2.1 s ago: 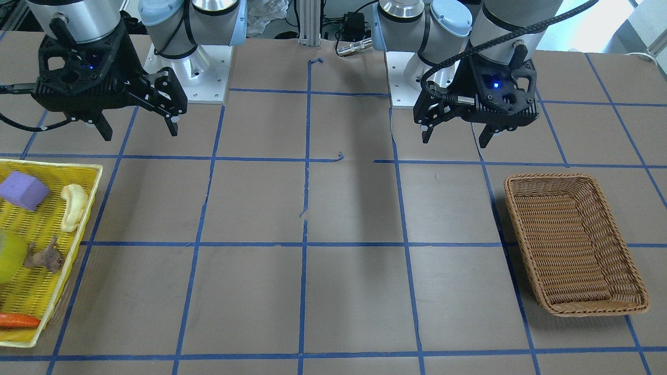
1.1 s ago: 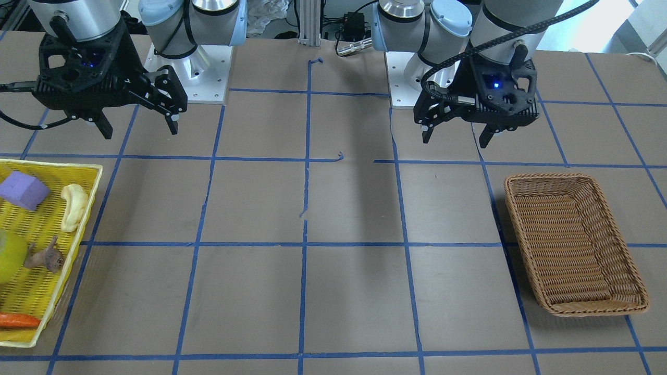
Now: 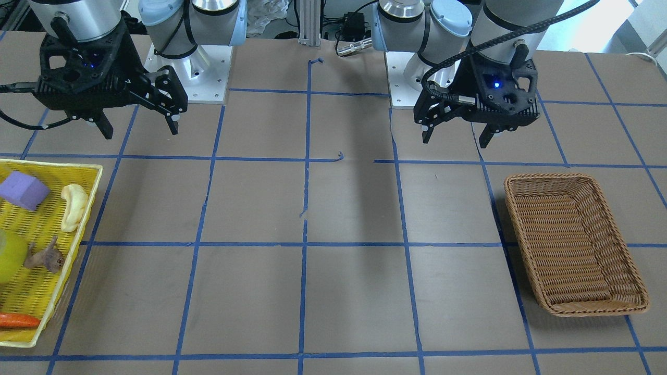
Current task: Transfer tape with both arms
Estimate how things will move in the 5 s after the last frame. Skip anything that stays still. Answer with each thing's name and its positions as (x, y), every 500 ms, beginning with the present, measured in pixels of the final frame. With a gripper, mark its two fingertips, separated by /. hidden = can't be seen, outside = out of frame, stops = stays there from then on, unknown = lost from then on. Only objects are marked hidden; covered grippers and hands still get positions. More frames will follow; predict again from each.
yellow tape roll: (2, 256) (2, 256) (2, 256) (2, 256) (2, 256) (2, 256) (2, 256) (2, 256) (1, 255) (0, 251) (80, 274)
robot's right gripper: (174, 131)/(114, 135) (174, 131)/(114, 135) (174, 131)/(114, 135) (171, 133)/(111, 136) (110, 157)/(48, 162) (14, 195)/outside outside (26, 246)/outside (14, 250)/(4, 255) (4, 238)/outside (108, 249)/(96, 251)

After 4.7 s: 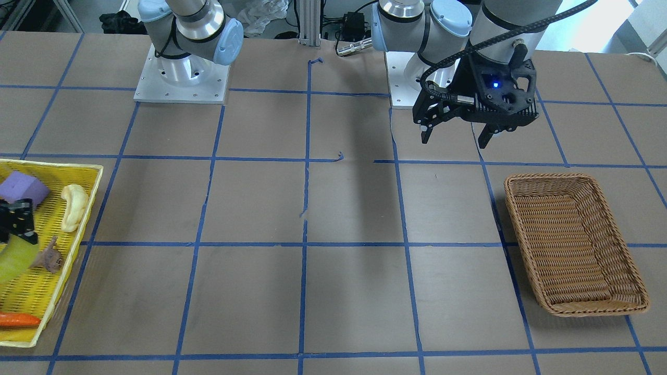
yellow tape roll: (12, 258) (129, 285) (245, 311) (278, 321) (289, 326) (297, 330) stops
robot's left gripper: (477, 147)/(425, 142) (477, 147)/(425, 142) (477, 147)/(426, 142) (478, 147)/(426, 143) (478, 147)/(426, 143) (479, 149)/(427, 145) (469, 190)/(417, 186) (421, 251)/(372, 251) (357, 307)/(309, 311) (335, 325)/(290, 329) (328, 331)/(298, 332)
robot's right gripper: (32, 240)/(20, 244) (163, 261)/(152, 262) (284, 300)/(274, 300) (324, 327)/(314, 327) (329, 327)/(308, 327) (328, 279)/(280, 282) (272, 177)/(222, 178) (219, 122)/(165, 123) (165, 134)/(107, 135) stops

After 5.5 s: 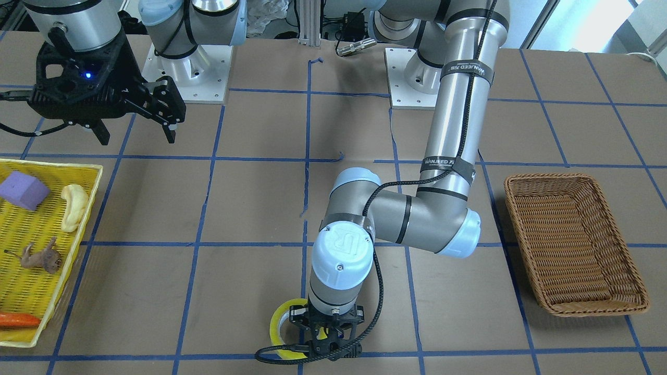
yellow tape roll: (297, 330) (391, 313) (452, 293) (509, 273) (565, 252) stops
robot's left gripper: (326, 335)/(316, 335) (411, 320)/(400, 320) (524, 271)/(513, 270) (590, 248)/(581, 246) (604, 260)/(595, 257) (600, 265)/(580, 259) (590, 257)/(545, 241) (507, 193)/(460, 185) (473, 133)/(425, 131) (467, 138)/(416, 139) (466, 149)/(414, 149)

